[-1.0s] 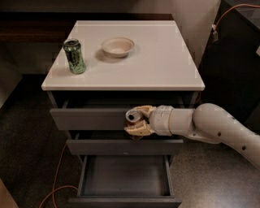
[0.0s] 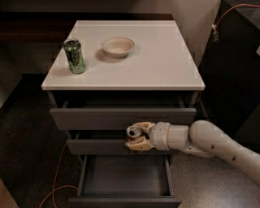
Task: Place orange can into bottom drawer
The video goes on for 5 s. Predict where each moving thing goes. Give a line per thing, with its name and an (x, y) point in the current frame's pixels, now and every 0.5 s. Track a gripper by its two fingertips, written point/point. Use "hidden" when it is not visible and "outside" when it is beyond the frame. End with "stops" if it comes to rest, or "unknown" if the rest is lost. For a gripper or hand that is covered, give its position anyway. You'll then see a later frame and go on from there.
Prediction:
orange can: (134, 139) (134, 153) (133, 160) (132, 165) (130, 170) (128, 174) (127, 176) (125, 177) (123, 178) stops
robot gripper: (133, 126)/(126, 144) (133, 141)/(126, 159) (132, 148)/(125, 166) (130, 153)/(124, 170) (128, 159)/(123, 176) (127, 163)/(122, 179) (126, 167)/(121, 182) (123, 167)/(119, 183) (121, 169)/(118, 184) (120, 170)/(117, 185) (119, 169)/(116, 184)

